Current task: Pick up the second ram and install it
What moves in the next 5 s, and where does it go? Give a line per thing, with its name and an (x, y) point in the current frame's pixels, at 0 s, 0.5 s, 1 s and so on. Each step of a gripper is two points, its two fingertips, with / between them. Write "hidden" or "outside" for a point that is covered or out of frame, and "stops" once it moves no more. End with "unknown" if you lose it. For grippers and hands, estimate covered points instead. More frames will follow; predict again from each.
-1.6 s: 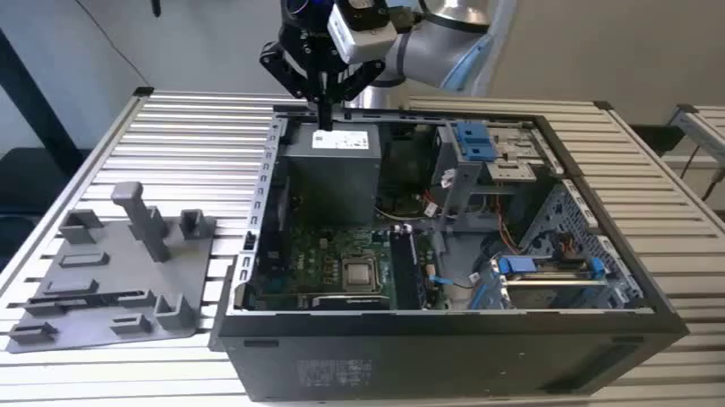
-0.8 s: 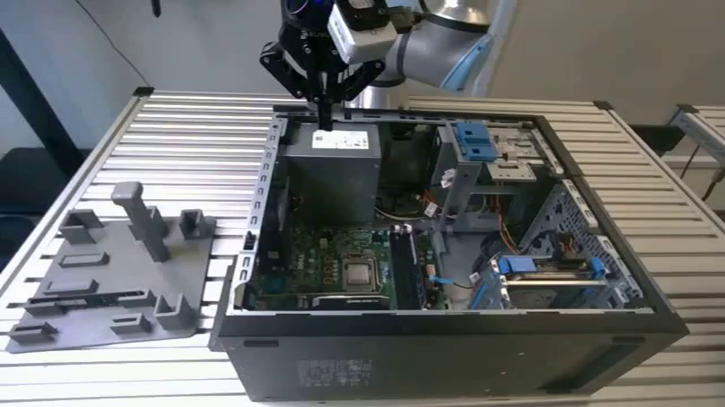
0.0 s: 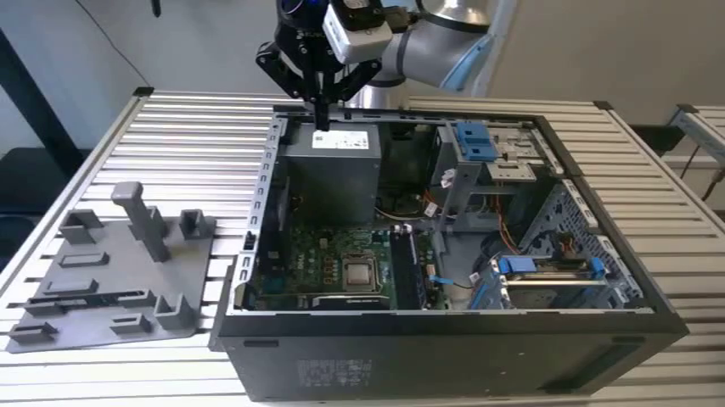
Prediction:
gripper: (322, 126)/(322, 126) (316, 126)/(316, 126) (308, 128)/(308, 128) (301, 129)/(300, 129) (294, 130)/(293, 130) (290, 131)/(289, 131) (286, 131)/(286, 131) (283, 131)/(283, 131) (278, 132)/(277, 132) (272, 133)/(272, 133) (268, 133)/(267, 133)

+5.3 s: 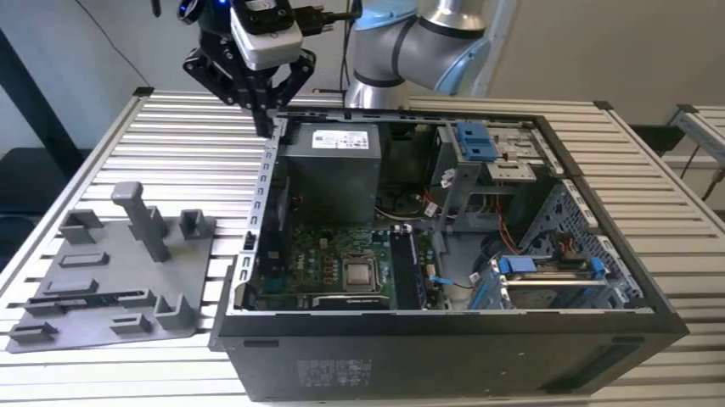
gripper: (266, 133)/(265, 133) (263, 133)/(263, 133) (260, 134)/(259, 134) (253, 134)/(252, 134) (247, 134)/(246, 134) (242, 135)/(241, 135) (238, 135)/(237, 135) (234, 136)/(233, 136) (227, 136)/(227, 136) (216, 137)/(215, 137) (208, 138)/(207, 138)

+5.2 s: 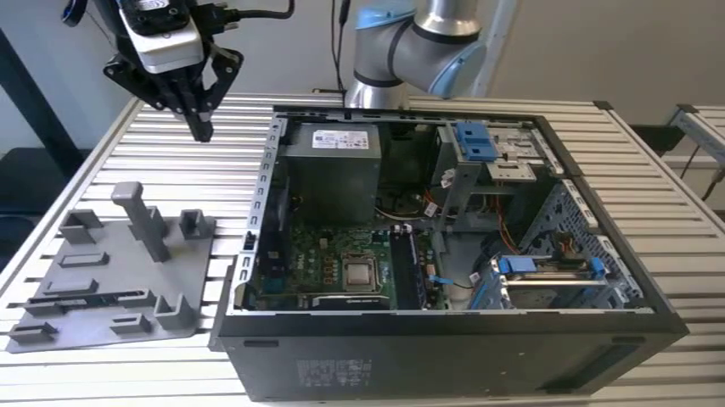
gripper: (205, 138)/(204, 138) (199, 139)/(198, 139) (194, 139)/(193, 139) (188, 140)/(187, 140) (181, 141)/(181, 141) (176, 141)/(176, 141) (171, 141)/(171, 141) (164, 142)/(163, 142) (155, 142)/(155, 142) (139, 143)/(139, 143) (126, 143)/(125, 143)

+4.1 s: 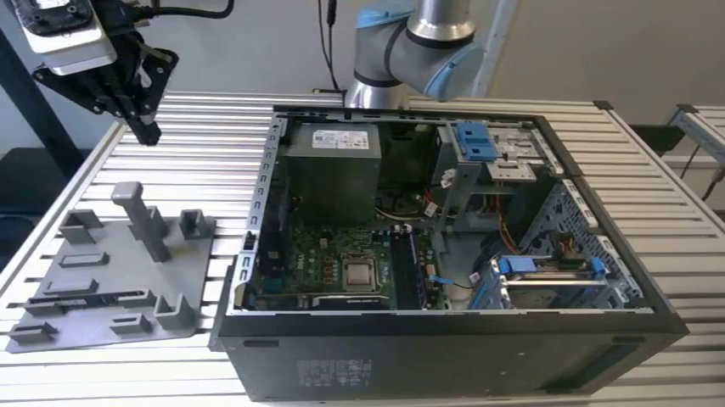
gripper: (152, 142)/(152, 142) (136, 143)/(135, 143) (125, 143)/(124, 143) (120, 143)/(119, 143) (110, 144)/(109, 144) (94, 145)/(94, 145) (80, 146)/(79, 146) (69, 146)/(69, 146) (62, 147)/(62, 147) (57, 147)/(57, 147) (54, 153)/(54, 153)

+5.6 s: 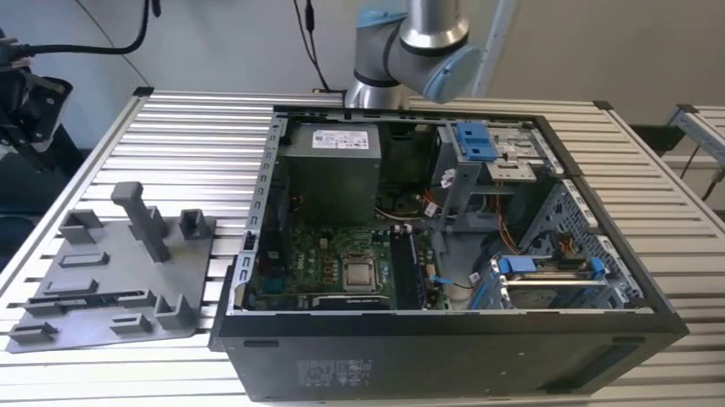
gripper: (49, 169)/(48, 169) (41, 186)/(40, 186) (35, 197)/(34, 197) stops

